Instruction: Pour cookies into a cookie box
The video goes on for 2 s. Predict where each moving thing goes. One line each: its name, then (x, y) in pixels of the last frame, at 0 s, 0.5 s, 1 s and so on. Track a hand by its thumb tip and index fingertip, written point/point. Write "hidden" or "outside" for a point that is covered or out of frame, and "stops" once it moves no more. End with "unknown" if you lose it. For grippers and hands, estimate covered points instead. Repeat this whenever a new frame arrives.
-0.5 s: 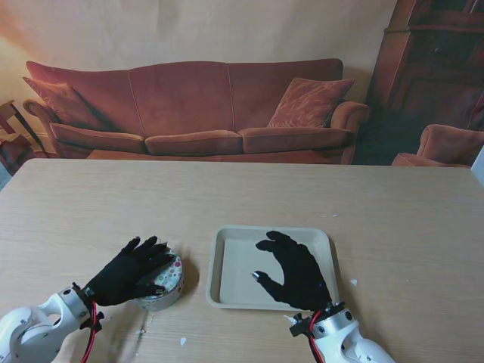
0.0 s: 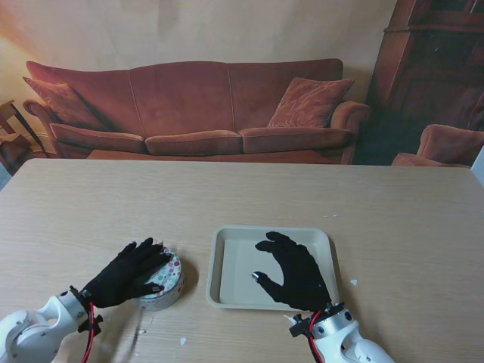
left black-gloved robot hand: (161, 288)/(171, 256) (158, 288)/(168, 255) (148, 282)/(158, 246) (149, 275)/(157, 233) (161, 277)/(168, 230)
right black-gloved robot hand: (254, 275)/(256, 246) (254, 274)/(256, 245) (254, 273)/(257, 244) (249, 271)/(252, 237) (240, 275)/(242, 232)

